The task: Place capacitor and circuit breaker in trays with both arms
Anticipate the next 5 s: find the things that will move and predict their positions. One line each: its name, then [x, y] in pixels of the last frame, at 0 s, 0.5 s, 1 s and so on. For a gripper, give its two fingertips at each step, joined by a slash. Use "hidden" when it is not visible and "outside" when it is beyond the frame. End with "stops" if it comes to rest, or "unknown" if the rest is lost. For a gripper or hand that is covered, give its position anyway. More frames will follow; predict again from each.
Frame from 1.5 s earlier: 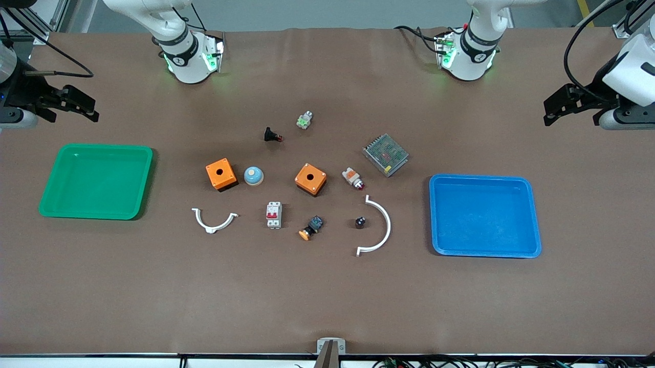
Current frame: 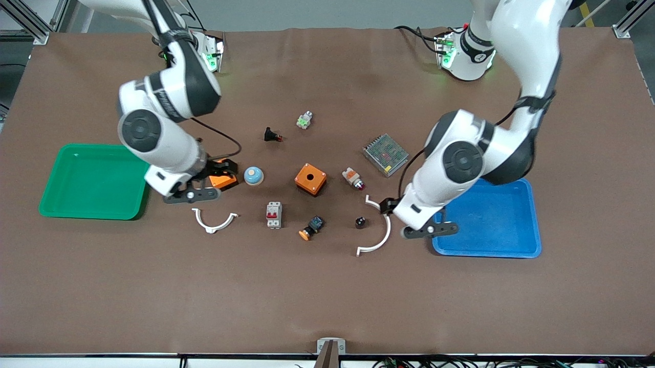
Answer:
small black capacitor: [360, 222] hidden hidden hidden hidden hidden hidden hidden [477, 212] stops
white circuit breaker with red switches: [273, 215] [273, 215] [273, 215] [273, 215] [273, 215] [272, 215] [228, 229] [157, 208] [102, 190] [93, 177] [91, 175]
robot's left gripper: [389, 212]/[420, 210] [352, 226]/[375, 218] [353, 226]/[370, 220] [353, 224]/[367, 219] [368, 225]/[378, 222] [432, 222]/[442, 219] [468, 213]/[477, 210] [469, 214]/[485, 209] [502, 206]/[533, 195] [534, 173]/[575, 162] [559, 128]/[606, 123]
robot's right gripper: [199, 178]/[230, 175] [243, 183]/[273, 185] [257, 198]/[286, 200] [260, 209]/[287, 212] [261, 211]/[287, 214] [269, 214]/[280, 216] [221, 226]/[233, 229] [136, 210]/[149, 212] [90, 188]/[102, 187] [84, 177]/[95, 176] [83, 174]/[94, 174]

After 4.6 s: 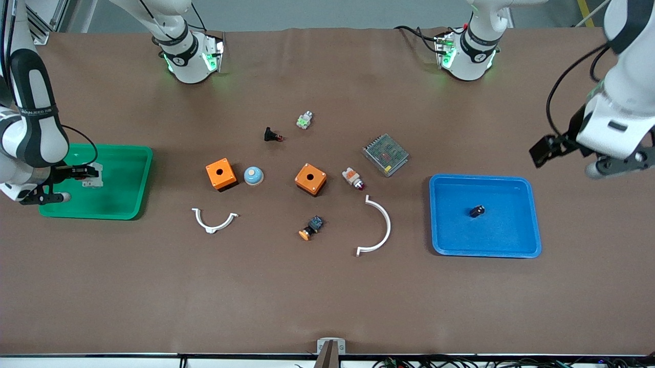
robot's left gripper: [538, 164]/[580, 154] [562, 125]/[609, 121] [555, 117]/[600, 114] [550, 114]/[594, 112] [549, 114]/[593, 112] [548, 115]/[592, 113] [547, 116]/[591, 114] stops
robot's right gripper: [85, 174]/[96, 174] [83, 175]/[94, 174] [91, 176]/[102, 175] [78, 179]/[102, 177] [41, 196]/[73, 190] [62, 219]/[95, 207] [95, 213]/[130, 204] [64, 176]/[105, 175] [45, 172]/[84, 172] [61, 164]/[100, 162] [48, 153]/[89, 151]

